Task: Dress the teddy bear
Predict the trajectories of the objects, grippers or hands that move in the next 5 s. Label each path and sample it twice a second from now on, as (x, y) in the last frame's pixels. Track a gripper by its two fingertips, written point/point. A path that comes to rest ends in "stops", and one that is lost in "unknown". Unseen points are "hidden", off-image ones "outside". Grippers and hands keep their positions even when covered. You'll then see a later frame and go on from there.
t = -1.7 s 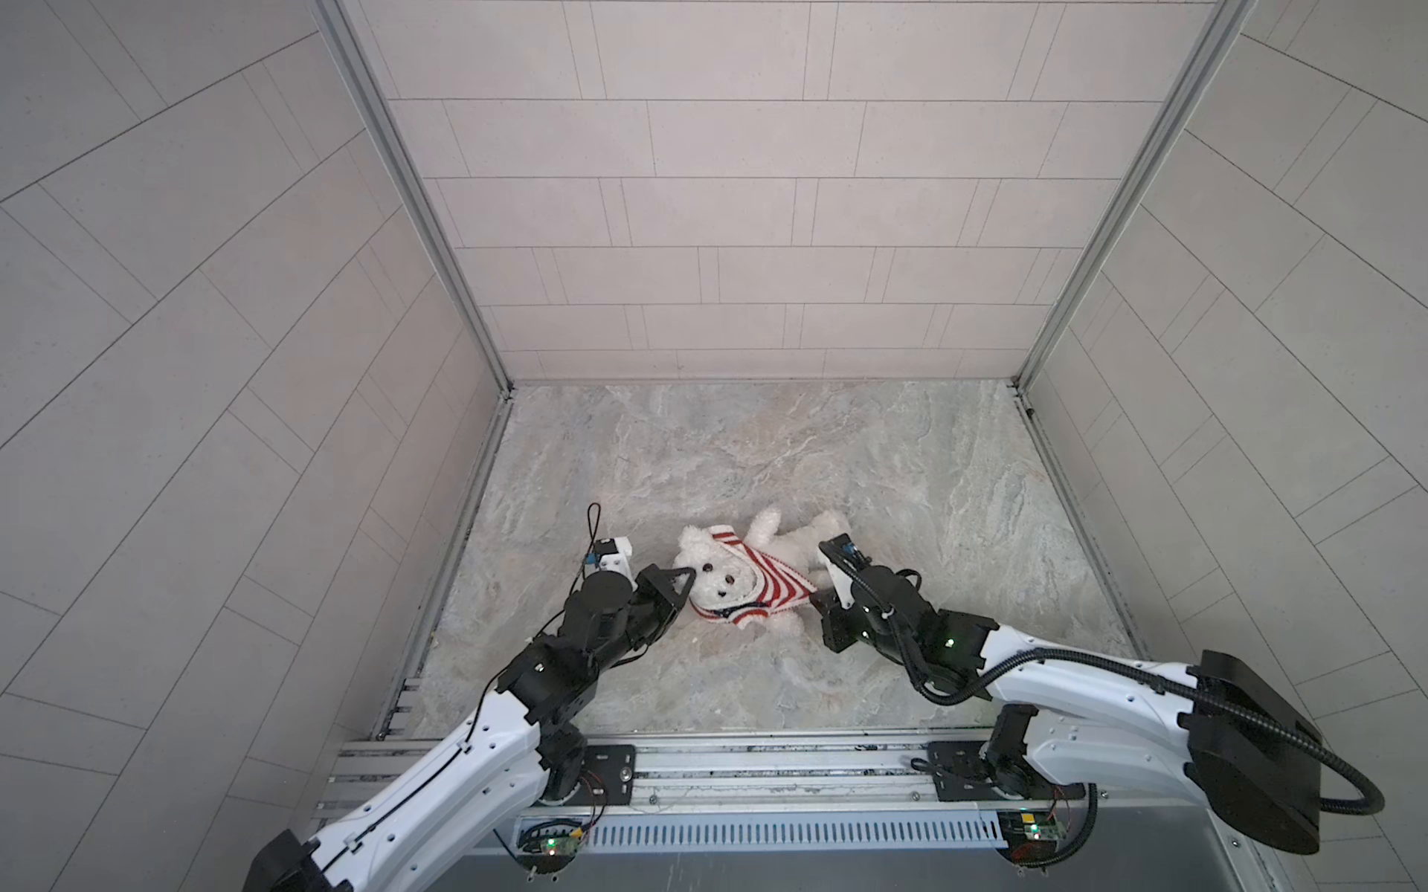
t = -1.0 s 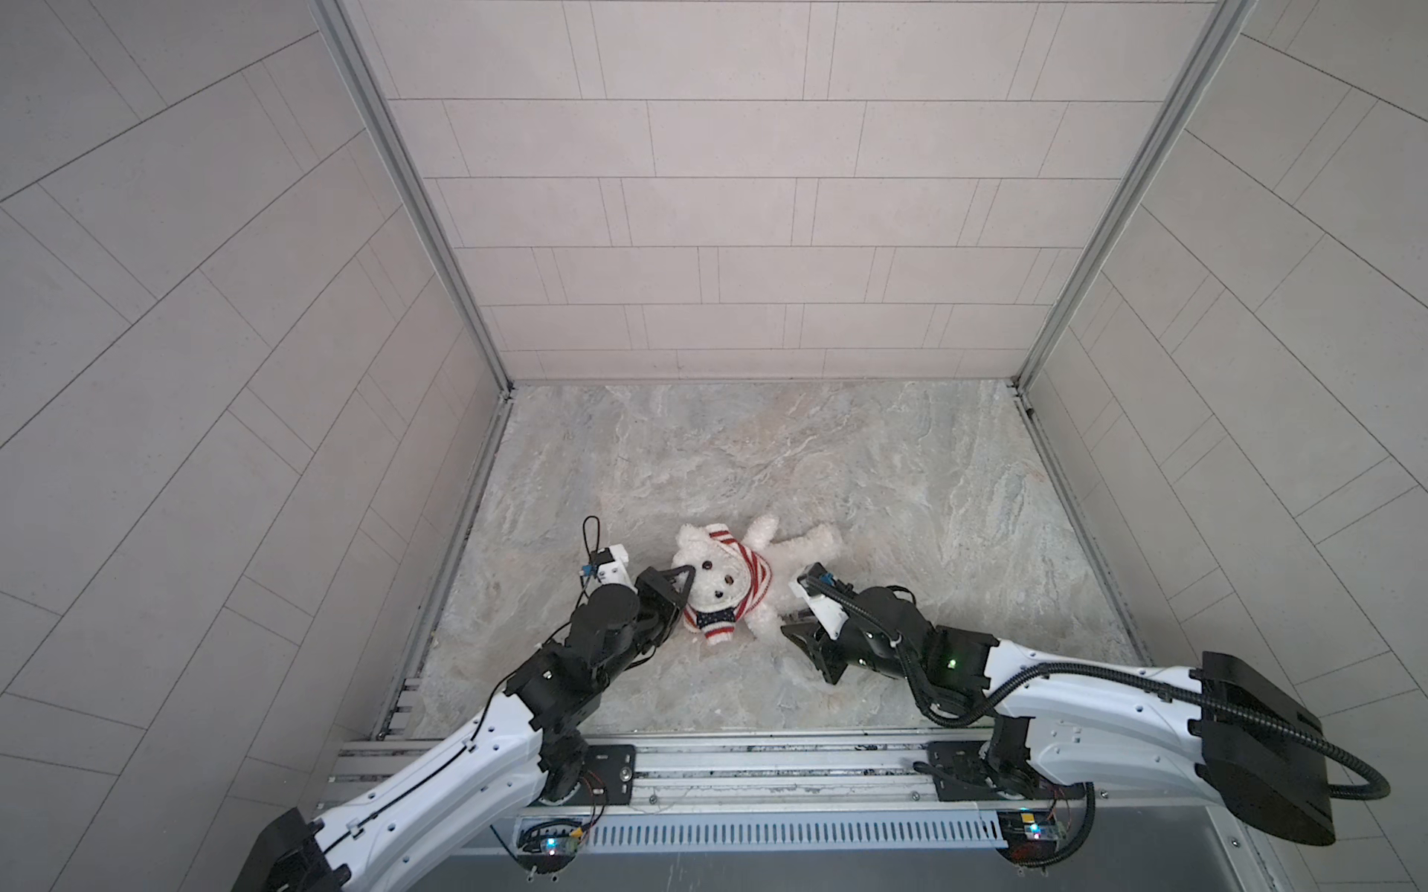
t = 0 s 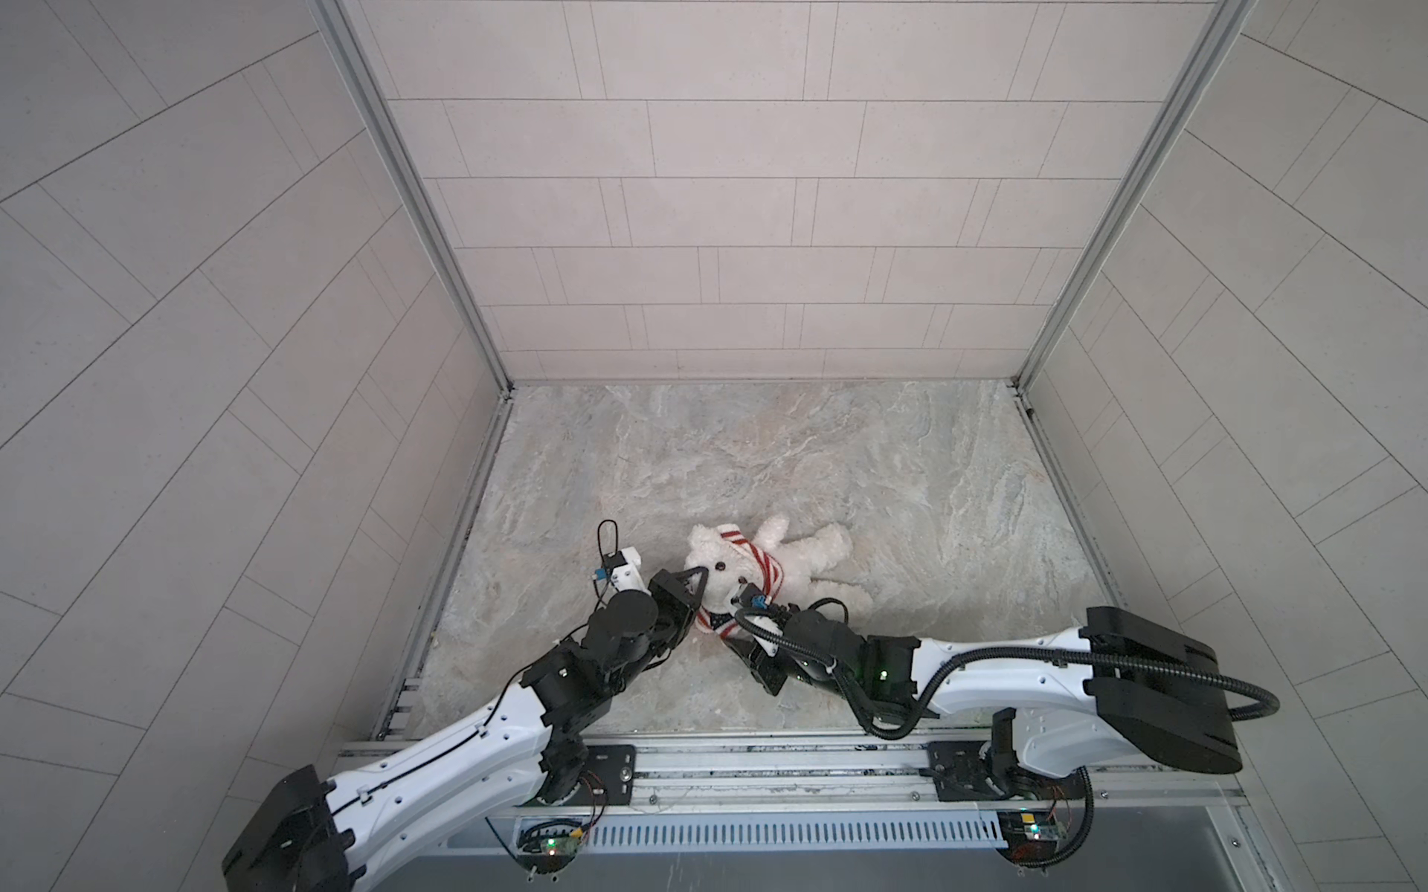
left gripper: (707, 566)/(701, 584) (712, 565)/(705, 581) (714, 567)/(707, 582) (713, 571)/(706, 586) (713, 568)/(707, 583) (716, 565)/(709, 582) (723, 570)/(718, 589) (713, 580)/(707, 597) (683, 578)/(678, 591) (640, 577)/(637, 595) (601, 583)/(600, 611)
right gripper: (721, 636)/(734, 622) (726, 626)/(737, 617) (746, 629)/(756, 619) (777, 621)/(786, 613) (785, 620)/(796, 612) (762, 622)/(782, 606) (776, 610)/(797, 597) (765, 601)/(780, 589) (723, 608)/(735, 595) (648, 616)/(656, 602) (575, 619)/(580, 605)

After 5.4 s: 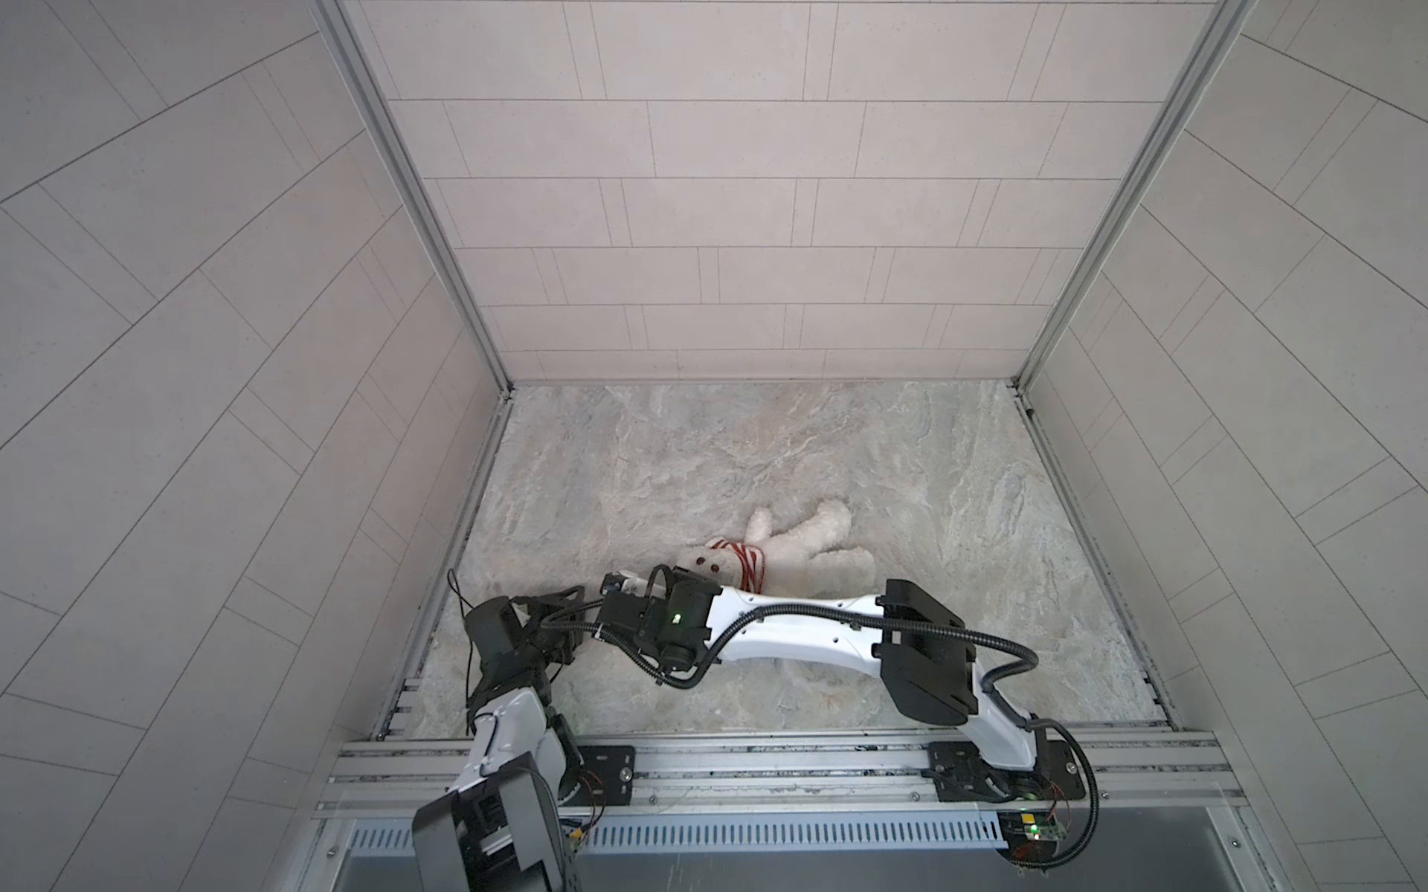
white teddy bear: (772, 560) (772, 560) (781, 549) (790, 537) stops
red and white striped sweater: (743, 578) (743, 578) (758, 571) (773, 565) (778, 554) (779, 543) (780, 541) (783, 550) (781, 573) stops
left gripper: (585, 586)/(589, 622) (585, 584)/(589, 622) (614, 568)/(616, 593) (643, 552)/(644, 563) (710, 556)/(710, 565) (771, 560)/(771, 570) (773, 554)/(773, 564) (762, 569)/(762, 578) (751, 586)/(750, 595) (757, 585)/(755, 594) (745, 580)/(742, 591)
right gripper: (564, 624)/(571, 607) (562, 631)/(569, 615) (661, 588)/(668, 576) (759, 544)/(768, 536) (785, 525)/(793, 520) (792, 514)/(799, 510) (793, 513)/(800, 508) (796, 511)/(803, 507) (805, 516)/(812, 510) (808, 516)/(814, 509) (787, 520)/(795, 514)

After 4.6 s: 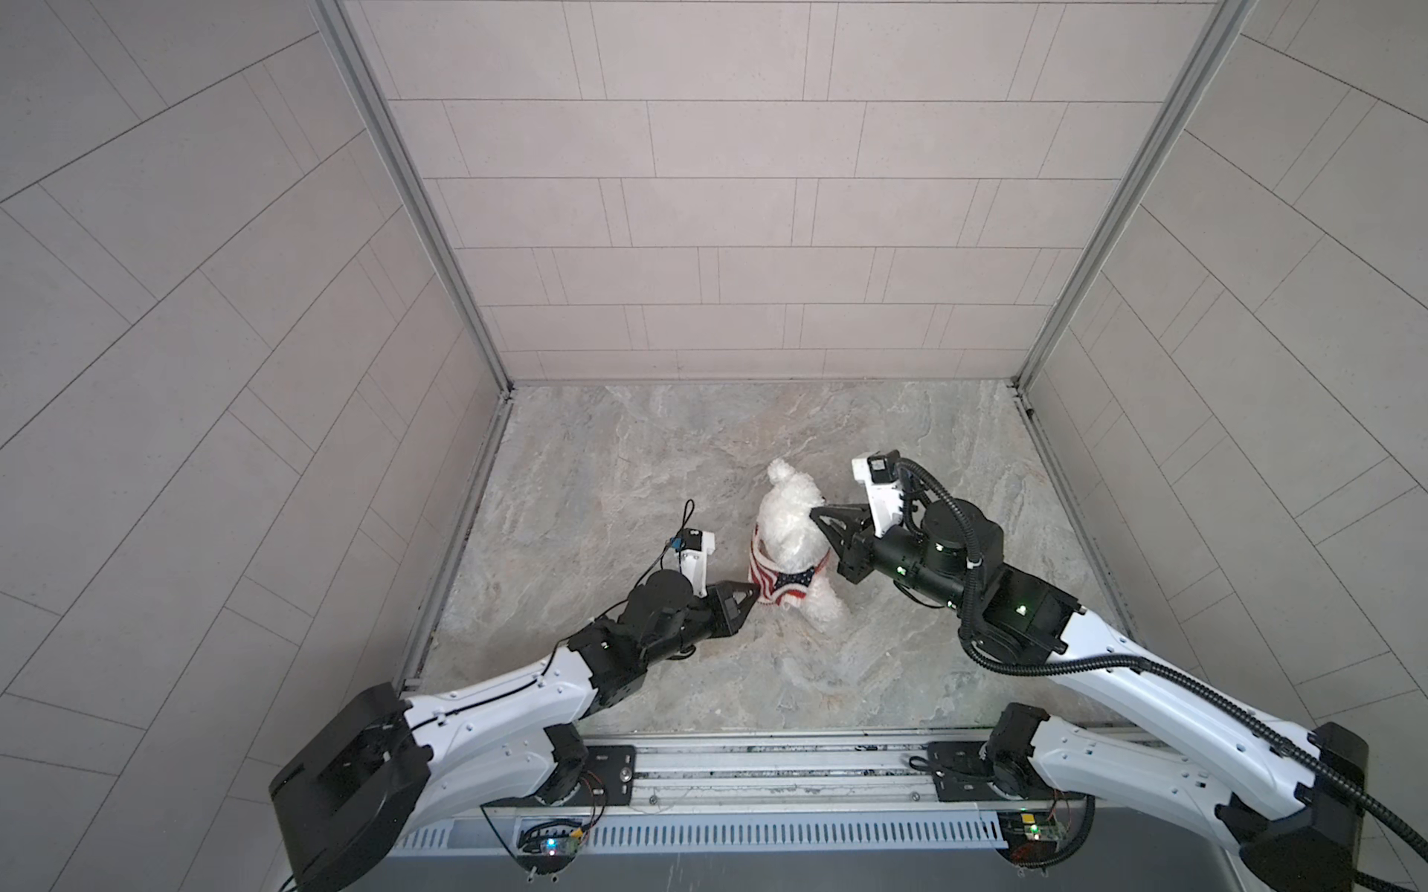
white teddy bear: (794, 542) (790, 540) (775, 551) (754, 569) stops
red and white striped sweater: (783, 578) (778, 582) (762, 584) (739, 584) (739, 584) (739, 582) (741, 573) (741, 573) (743, 571) (746, 576) (752, 582)
left gripper: (759, 584)/(756, 593) (741, 579)/(739, 590) (722, 578)/(720, 590) (703, 580)/(701, 591) (694, 611)/(692, 622) (707, 609)/(703, 622) (710, 594)/(708, 605) stops
right gripper: (808, 515)/(814, 508) (782, 521)/(791, 515) (765, 531)/(781, 521) (754, 542)/(781, 526) (747, 600)/(770, 586) (752, 611)/(770, 593) (756, 604)/(772, 588) (757, 601)/(772, 586) (758, 598)/(772, 583) (767, 588)/(783, 574) (790, 613)/(807, 598)

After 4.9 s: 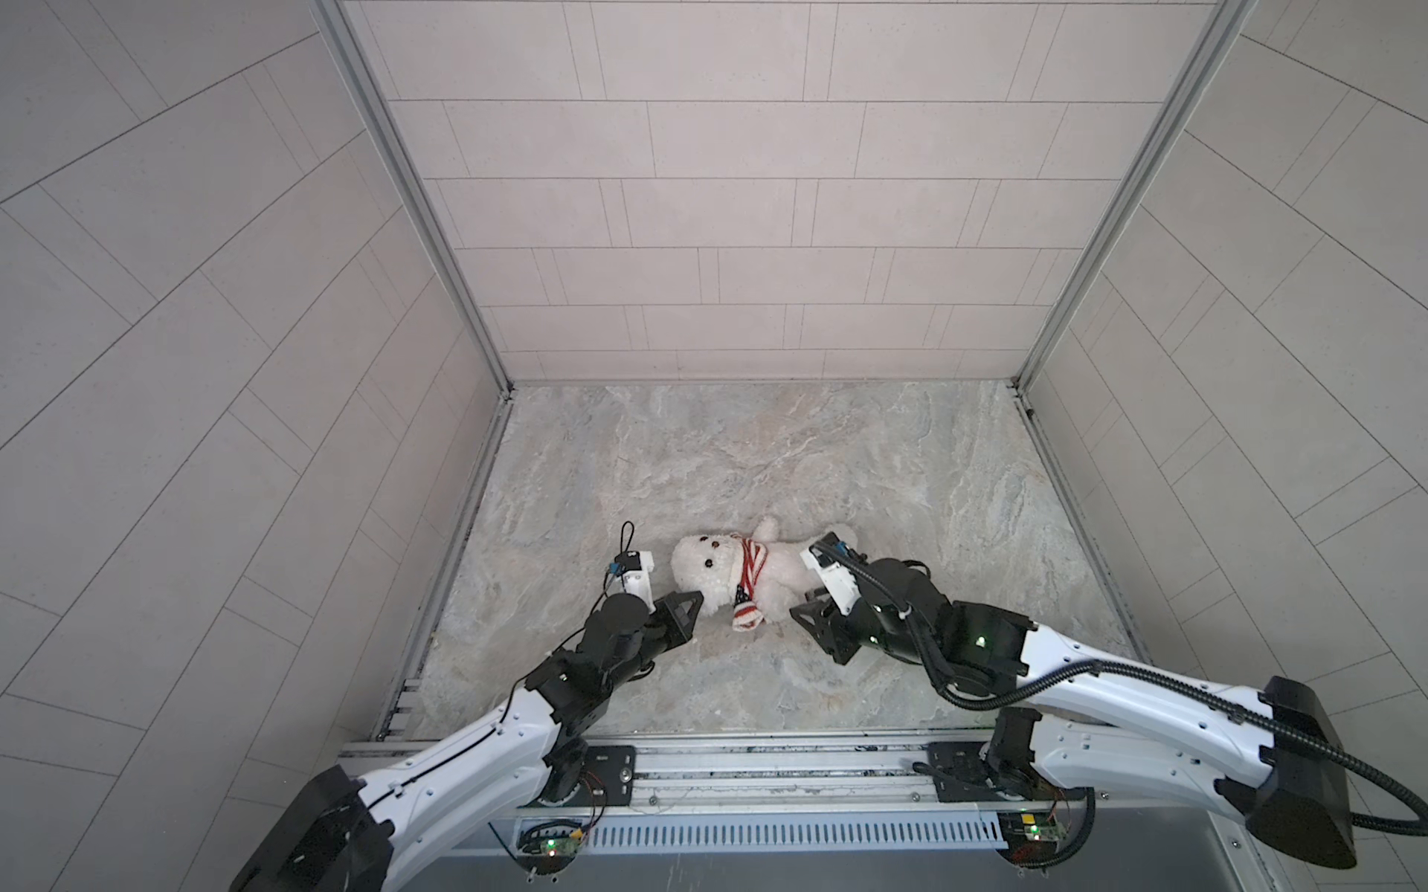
white teddy bear: (761, 571) (766, 572) (770, 573) (770, 573) (765, 587) (767, 599) (768, 603) (765, 604) stops
red and white striped sweater: (750, 582) (759, 582) (765, 582) (765, 582) (760, 593) (773, 604) (774, 612) (759, 615) (747, 613) (763, 613) (770, 617)
left gripper: (703, 591)/(701, 602) (714, 594)/(710, 605) (721, 595)/(717, 606) (723, 591)/(718, 602) (712, 593)/(707, 604) (702, 600)/(699, 611) (701, 607)/(698, 618) (705, 611)/(701, 622) (705, 609)/(701, 620) (696, 611)/(694, 622) (692, 618)/(690, 628)
right gripper: (790, 611)/(808, 595) (788, 621)/(806, 607) (782, 626)/(798, 613) (774, 624)/(785, 611) (776, 618)/(785, 609) (798, 609)/(805, 602) (798, 614)/(806, 606) (775, 627)/(786, 618) (756, 631)/(768, 622) (776, 602)/(785, 595) (790, 615)/(799, 608)

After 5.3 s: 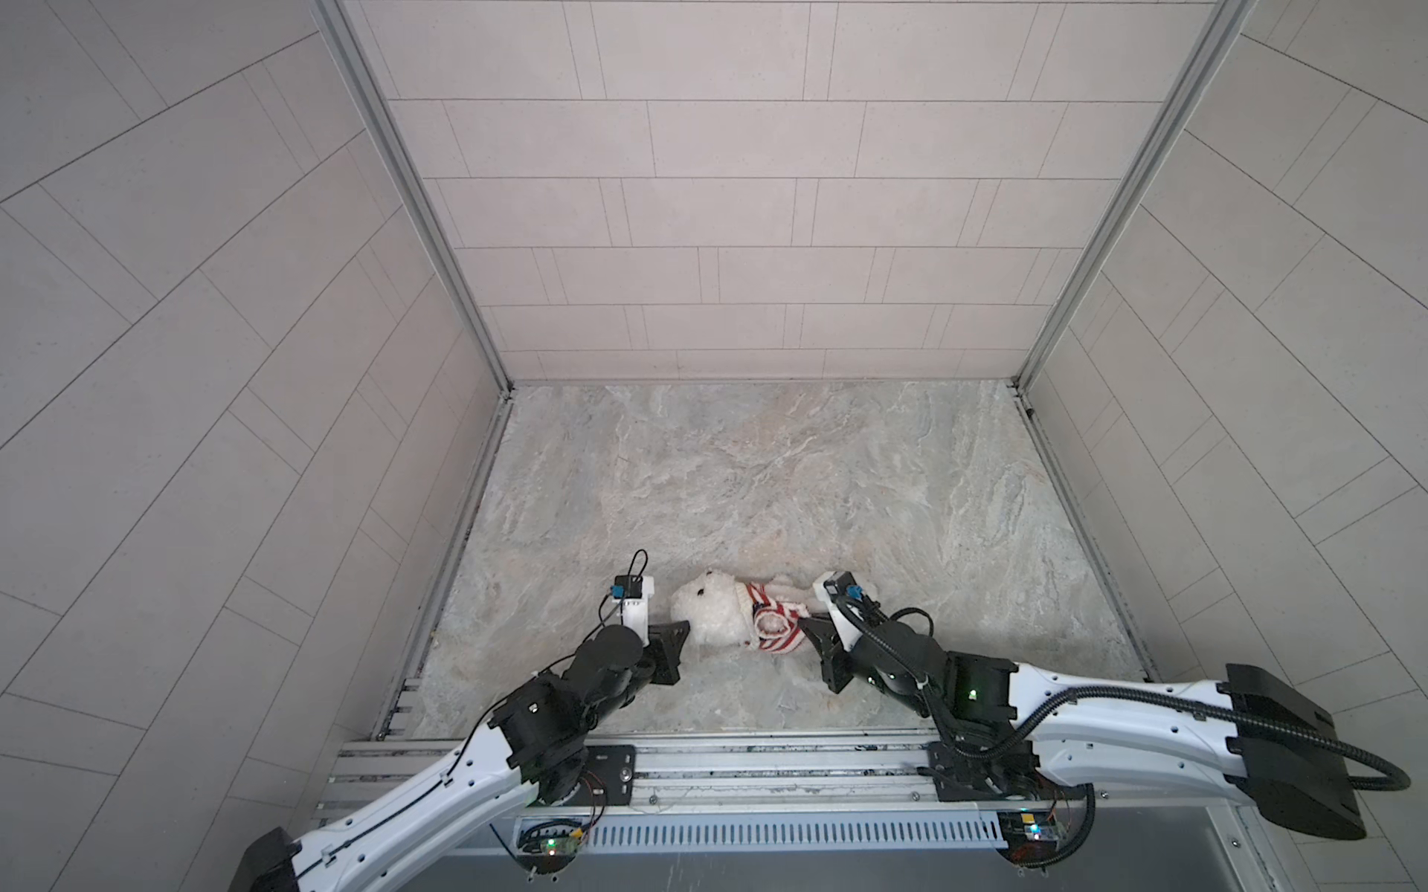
red and white striped sweater: (774, 620) (770, 620) (752, 629) (751, 635) (753, 639) (754, 642) (758, 640) (763, 637) (764, 628) (759, 610) (755, 592)
left gripper: (689, 622)/(687, 631) (689, 620)/(685, 631) (687, 620)/(684, 630) (688, 618)/(685, 629) (689, 618)/(685, 629) (689, 618)/(685, 629) (697, 608)/(693, 622) (705, 599)/(700, 615) (717, 595)/(712, 610) (737, 600)/(729, 609) (757, 606)/(746, 607)
right gripper: (799, 622)/(808, 615) (803, 611)/(812, 607) (793, 625)/(806, 612) (763, 642)/(779, 625) (766, 645)/(779, 637) (768, 653)/(781, 644) (779, 636)/(796, 624) (790, 619)/(812, 603) (799, 607)/(824, 590) (805, 604)/(831, 589) (811, 601)/(838, 587)

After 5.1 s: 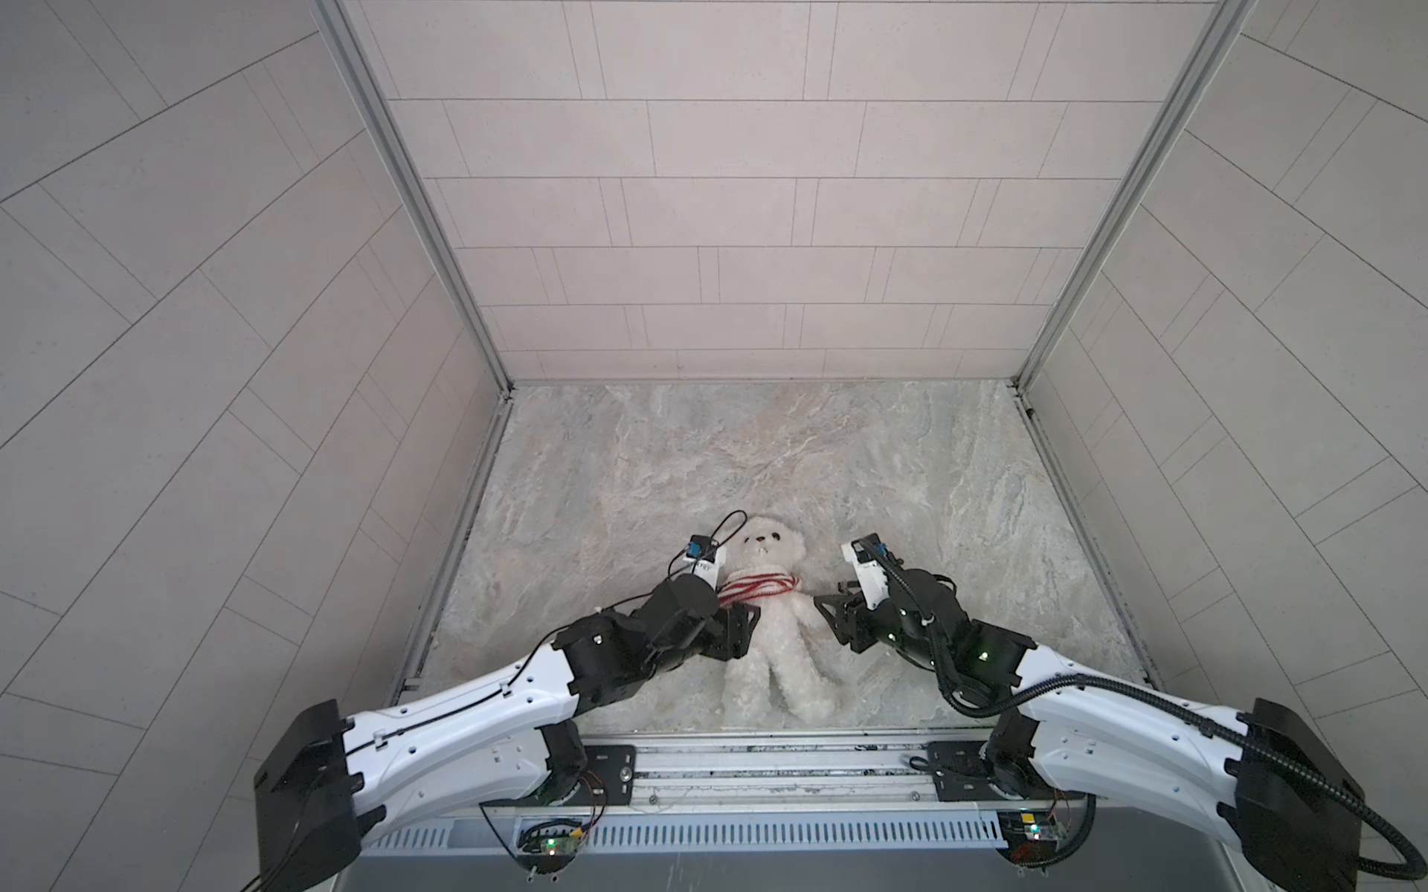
white teddy bear: (772, 613) (764, 615) (756, 615) (752, 613) (752, 611) (752, 609) (752, 609) (752, 609) (782, 582) (803, 573) (807, 573)
red and white striped sweater: (754, 589) (747, 585) (745, 584) (746, 584) (745, 582) (747, 584) (747, 584) (749, 583) (771, 567) (789, 560) (796, 560)
left gripper: (761, 607)/(750, 607) (748, 600)/(737, 597) (742, 595)/(730, 592) (757, 604)/(746, 599) (768, 614)/(757, 604) (755, 611)/(746, 600) (755, 611)/(747, 600) (756, 610)/(747, 599) (770, 599)/(763, 594) (787, 585)/(782, 591) (795, 571)/(793, 582)
right gripper: (812, 600)/(839, 586) (784, 629)/(807, 614) (776, 639)/(798, 621) (805, 617)/(825, 602) (813, 594)/(828, 585) (795, 581)/(809, 573) (789, 582)/(803, 572) (794, 582)/(808, 573) (819, 573)/(827, 568) (838, 569)/(845, 565) (841, 569)/(848, 564)

